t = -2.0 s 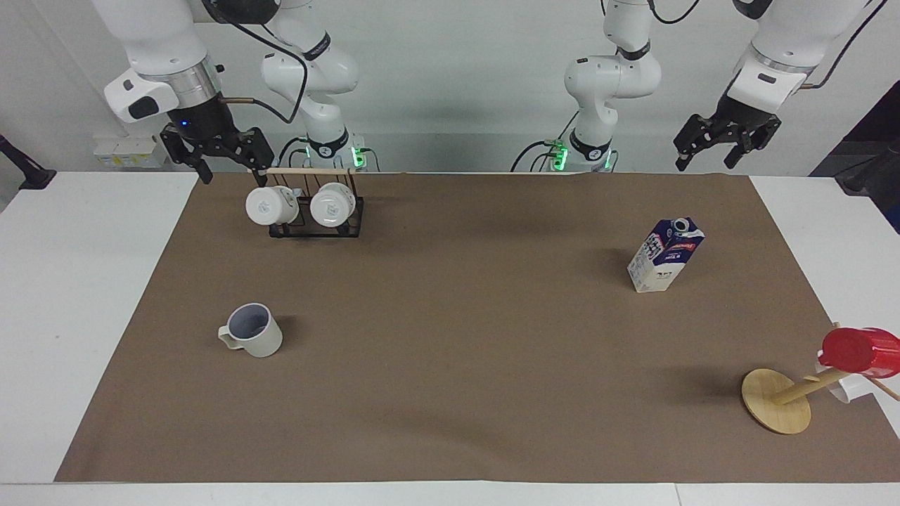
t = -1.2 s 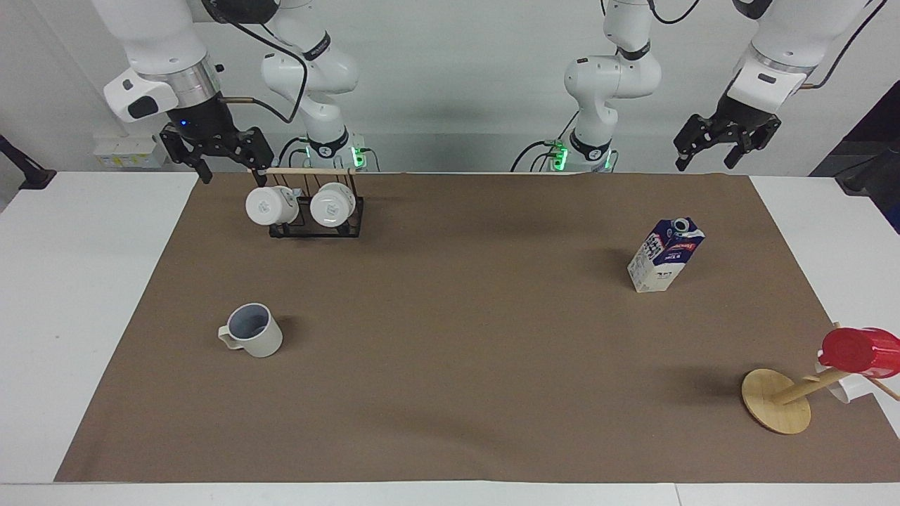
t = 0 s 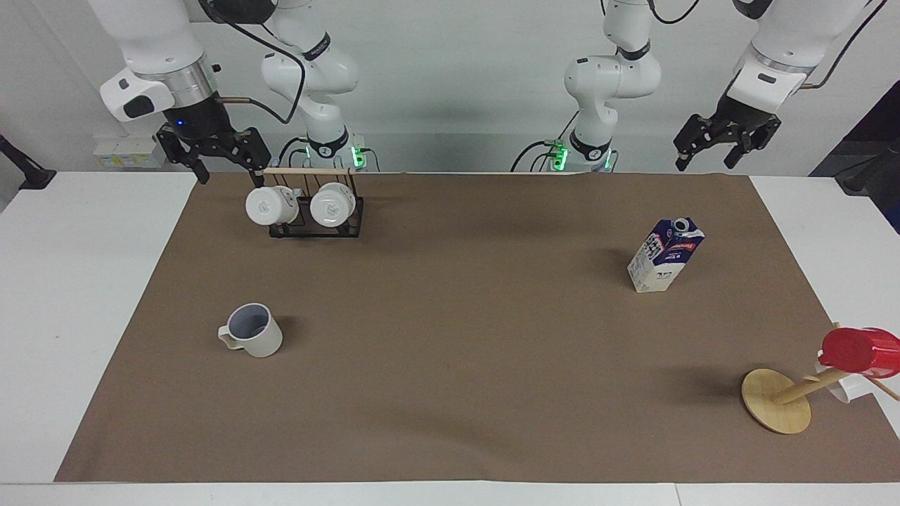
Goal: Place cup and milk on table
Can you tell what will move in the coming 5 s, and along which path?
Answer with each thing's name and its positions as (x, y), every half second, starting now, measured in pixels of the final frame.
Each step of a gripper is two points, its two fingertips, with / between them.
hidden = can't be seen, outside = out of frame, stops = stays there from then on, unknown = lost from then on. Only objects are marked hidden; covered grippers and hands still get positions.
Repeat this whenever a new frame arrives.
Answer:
robot's left gripper: (682, 168)/(727, 165) (682, 168)/(727, 165) (682, 168)/(727, 165) (682, 168)/(727, 165) (681, 168)/(726, 165) (671, 174)/(714, 171) (665, 198)/(705, 195) (667, 196)/(707, 194) (667, 197)/(708, 195) (667, 204)/(707, 202) (664, 221)/(704, 218)
robot's right gripper: (207, 181)/(258, 184) (205, 181)/(256, 185) (197, 185)/(248, 189) (188, 197)/(239, 202) (191, 228)/(237, 234) (205, 268)/(249, 274) (226, 297)/(268, 301) (250, 315)/(292, 316) (260, 328)/(302, 329) (261, 330)/(291, 329) (270, 326)/(272, 326)

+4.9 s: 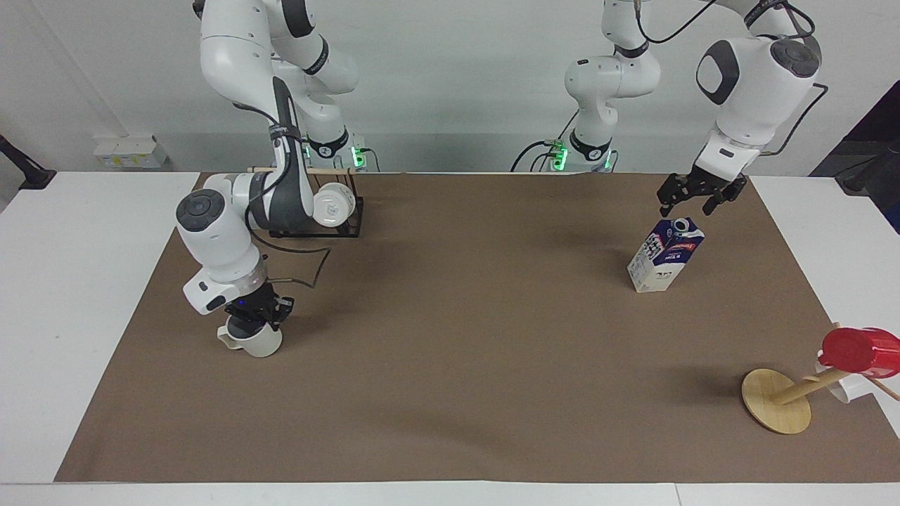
white mug with dark interior: (252, 330) (272, 316) (314, 298) (390, 271) (436, 260) (460, 263) stops
blue and white milk carton: (665, 254) (665, 254) (665, 254) (665, 254) (668, 253) (666, 251) (657, 247) (639, 243) (624, 240) (592, 235) (537, 229)
robot's left gripper: (665, 215)/(705, 213) (664, 231)/(703, 229) (665, 237)/(698, 235) (669, 238)/(691, 237) (672, 237)/(692, 236) (673, 229)/(694, 227) (664, 225)/(685, 223) (643, 219)/(663, 217) (626, 217)/(646, 214) (594, 211)/(613, 208) (534, 206)/(553, 204)
robot's right gripper: (270, 328)/(274, 328) (276, 316)/(277, 316) (338, 296)/(340, 297) (412, 268)/(414, 268) (460, 258)/(462, 258) (485, 264)/(487, 264) (484, 273)/(485, 273) (477, 271)/(484, 272) (459, 257)/(498, 262) (377, 232)/(422, 241) (268, 218)/(318, 224)

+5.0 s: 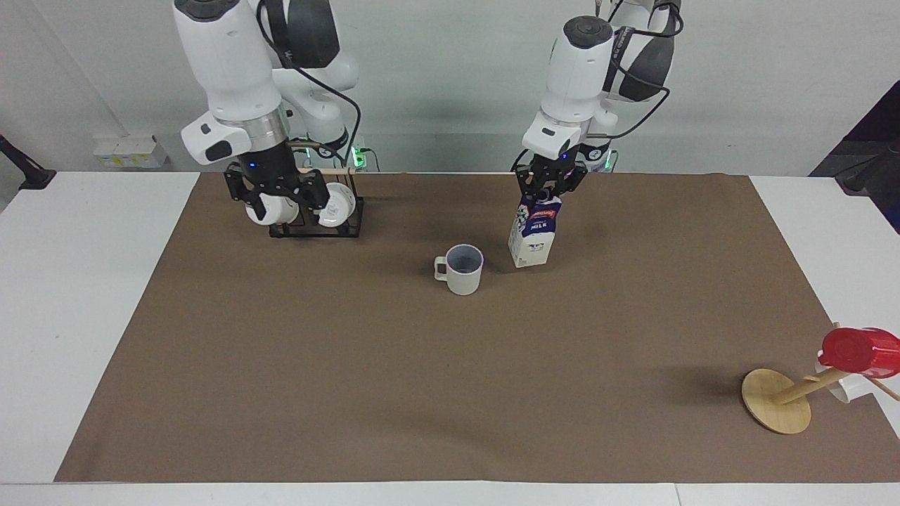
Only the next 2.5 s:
blue and white milk carton: (534, 229) (528, 244) stops
robot's left gripper: (533, 207)/(551, 205) (525, 227)/(543, 226) (520, 230)/(547, 228) (546, 202)/(589, 199) (631, 194)/(677, 192) (645, 190)/(692, 189)
robot's right gripper: (264, 217)/(313, 222) (228, 203)/(279, 207) (219, 195)/(271, 200) (219, 195)/(270, 200) (214, 196)/(264, 201) (210, 195)/(260, 201)

